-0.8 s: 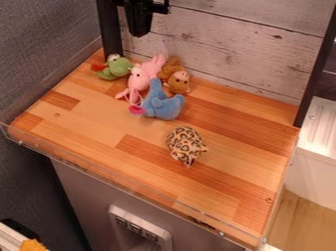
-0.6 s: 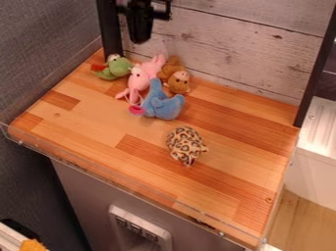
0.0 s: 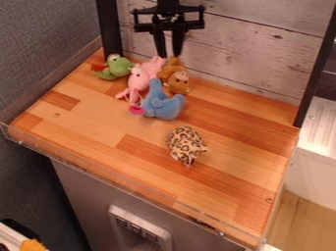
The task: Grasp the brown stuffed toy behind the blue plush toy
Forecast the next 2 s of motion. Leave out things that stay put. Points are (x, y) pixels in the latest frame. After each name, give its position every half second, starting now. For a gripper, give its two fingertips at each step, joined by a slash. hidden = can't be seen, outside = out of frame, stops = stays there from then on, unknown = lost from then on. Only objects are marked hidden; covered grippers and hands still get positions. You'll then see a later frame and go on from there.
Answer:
black robot gripper: (163, 58)/(177, 56) (170, 74)/(203, 72) (171, 93)/(204, 94) (170, 97)/(204, 98) (172, 98)/(188, 98)

